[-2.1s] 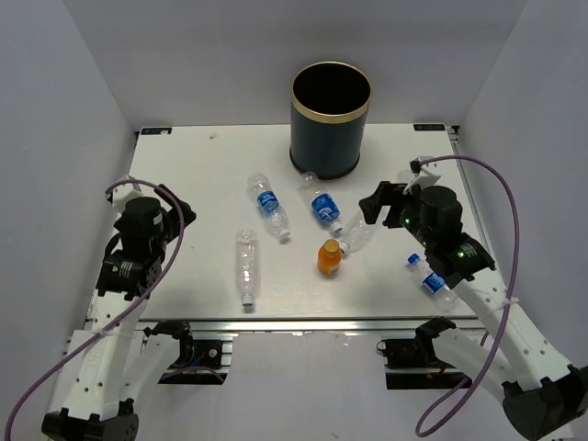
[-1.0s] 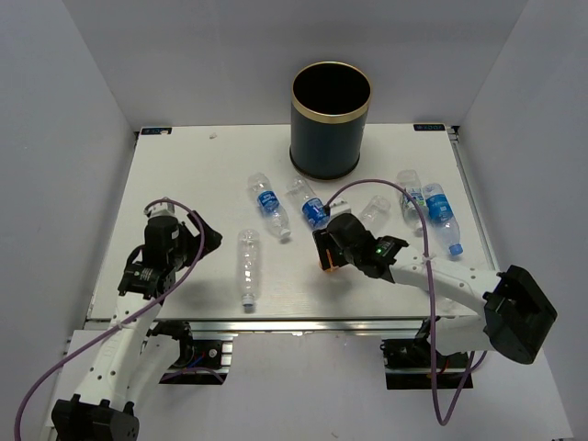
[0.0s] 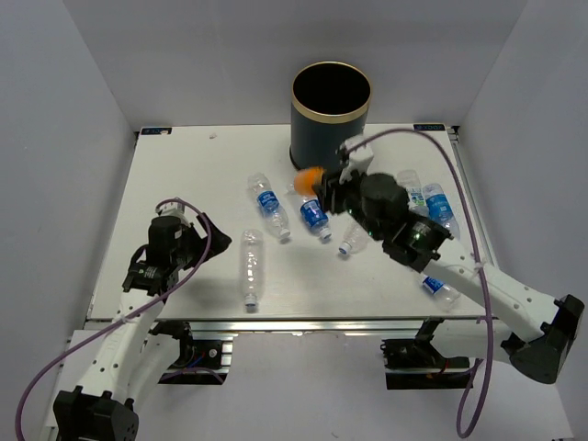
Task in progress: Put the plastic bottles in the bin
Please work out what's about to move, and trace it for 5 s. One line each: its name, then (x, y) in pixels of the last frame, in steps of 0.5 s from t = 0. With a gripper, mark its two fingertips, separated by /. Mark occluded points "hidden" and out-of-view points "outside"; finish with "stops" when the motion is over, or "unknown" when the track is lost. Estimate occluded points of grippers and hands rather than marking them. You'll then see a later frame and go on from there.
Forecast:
small orange bottle: (313, 181) (318, 102) (318, 109) hidden hidden hidden hidden hidden hidden hidden hidden
clear unlabelled bottle: (252, 267) (252, 267) (249, 265) (251, 245) (267, 220) (289, 211) (293, 196) (333, 111) (341, 59) (326, 112) hidden
robot's left gripper: (205, 251)/(229, 239) (214, 254)/(237, 243) (235, 269)/(261, 263) (246, 264)/(261, 262) (265, 219)/(280, 222) (285, 219)/(297, 226) (281, 208)/(304, 220) (242, 189)/(273, 190) (235, 198)/(263, 190) (247, 200)/(274, 192) (257, 201)/(273, 197)
robot's right gripper: (314, 184)/(328, 177) (327, 72)/(343, 69) (328, 89)/(360, 84) (347, 142)/(378, 135) (305, 206)/(316, 192) (284, 210)/(294, 199) (278, 191)/(290, 183) (328, 98)/(351, 94) (325, 50)/(352, 44) (341, 75)/(375, 67) (358, 123)/(392, 114)

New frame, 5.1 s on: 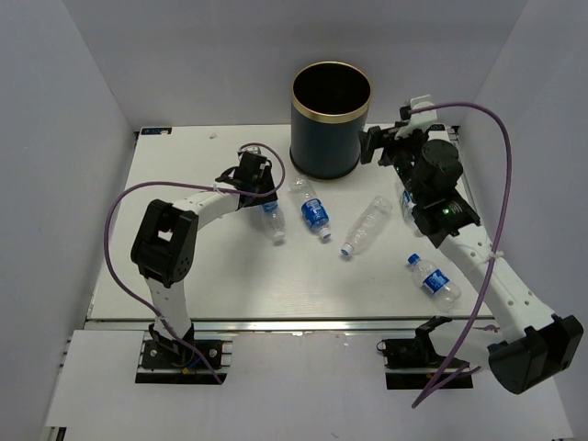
blue-label bottle with white cap: (269, 209) (279, 132) (310, 43) (354, 102) hidden hidden hidden hidden hidden hidden hidden
blue-label bottle with white cap: (311, 208) (311, 208) (311, 208) (311, 208) (311, 208) (309, 205) (304, 161) (327, 86) (336, 105) (342, 109) (342, 109)
robot's left gripper: (258, 200)/(273, 196) (261, 116)/(278, 112) (290, 24)/(304, 19) (302, 48)/(326, 39) (213, 102)/(246, 94) (177, 217)/(204, 201) (167, 231)/(193, 211) (170, 232)/(196, 213) (181, 221)/(208, 205) (191, 227)/(218, 212) (192, 230)/(217, 214)
robot's right gripper: (360, 130)/(394, 122) (371, 147)/(405, 143) (372, 157)/(403, 157) (353, 172)/(381, 167) (301, 204)/(324, 191) (298, 200)/(317, 191) (282, 160)/(293, 152) (337, 17)/(366, 12) (331, 77)/(360, 64) (366, 207)/(394, 211) (363, 217)/(388, 227)

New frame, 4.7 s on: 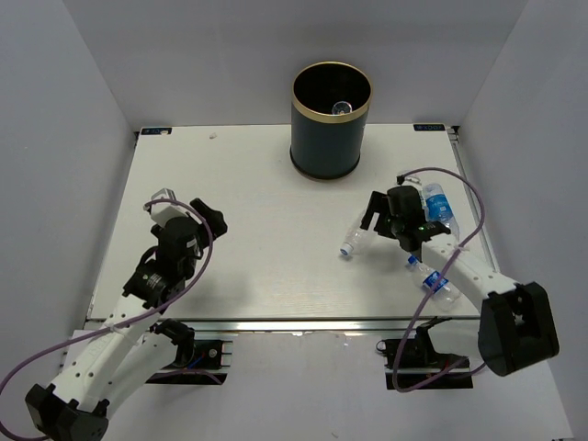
clear unlabelled bottle: (365, 226) (373, 224) (365, 125) (348, 47) (325, 85) (322, 94) stops
clear bottle with green-blue label: (412, 200) (414, 200) (413, 200) (412, 200) (412, 200) (412, 200) (413, 201) (407, 196) (391, 197) stops
light-blue-label bottle with blue cap: (442, 218) (442, 218) hidden hidden (442, 218) (442, 218) (443, 218) (444, 219) (486, 225) (490, 222) (488, 219)
robot's right gripper: (364, 220)/(390, 227) (364, 213)/(385, 224) (368, 122)/(388, 126) (335, 32)/(366, 33) (365, 69)/(400, 66) (414, 168)/(443, 172) (400, 185)/(426, 182) (397, 182)/(408, 181) (388, 156)/(412, 153) (389, 179)/(413, 192) (383, 182)/(399, 202)

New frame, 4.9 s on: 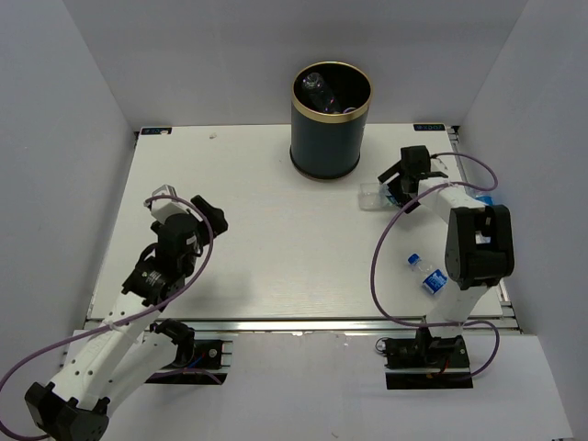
clear bottle with green-blue label: (389, 197) (386, 188) (404, 119) (376, 70) (336, 81) (333, 96) stops
robot's left gripper: (193, 225)/(220, 210) (186, 227)/(213, 211) (186, 222)/(213, 206) (191, 218)/(218, 202) (188, 215)/(216, 200) (189, 215)/(217, 199) (203, 211)/(232, 200) stops
robot's right gripper: (383, 183)/(399, 203) (381, 176)/(396, 196) (393, 143)/(405, 153) (366, 44)/(383, 50) (327, 67)/(353, 72) (414, 96)/(444, 105) (471, 194)/(501, 201) (476, 215)/(504, 216) (480, 217)/(503, 218) (481, 202)/(491, 204) (391, 88)/(403, 88)

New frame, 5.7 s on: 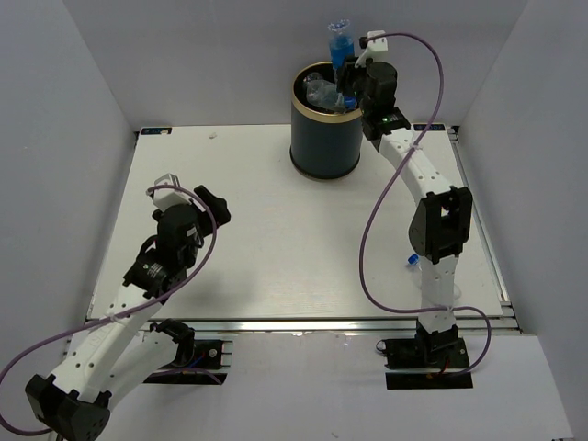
light-blue-label bottle with blue cap: (344, 62) (347, 69) (355, 75) (359, 80) stops
short blue-label bottle with blue cap: (434, 280) (434, 280) (434, 280) (434, 280) (434, 280) (441, 277) (405, 176) (366, 51) (331, 63) (334, 69) (335, 71)
robot's left gripper: (195, 214)/(222, 200) (193, 214)/(221, 200) (208, 211)/(235, 199) (218, 220)/(244, 210) (226, 221)/(253, 212) (224, 218)/(251, 210) (218, 219)/(246, 210) (212, 222)/(240, 212) (206, 223)/(234, 212) (204, 222)/(232, 211) (202, 224)/(230, 212)
robot's right gripper: (339, 69)/(352, 68) (344, 57)/(376, 53) (398, 193)/(430, 197) (405, 242)/(436, 236) (414, 279)/(441, 265) (435, 284)/(456, 269) (393, 182)/(412, 177) (345, 49)/(365, 41) (318, 64)/(336, 55) (324, 59)/(346, 47) (312, 74)/(337, 58)

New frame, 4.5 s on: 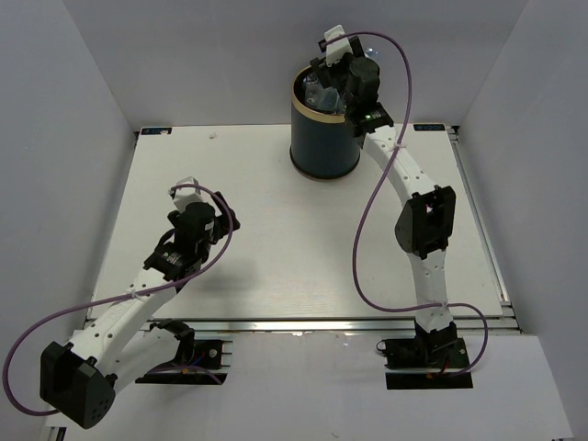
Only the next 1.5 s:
robot's right gripper: (323, 61)/(346, 47) (310, 74)/(336, 57) (350, 100)/(386, 89) (376, 213)/(405, 217)

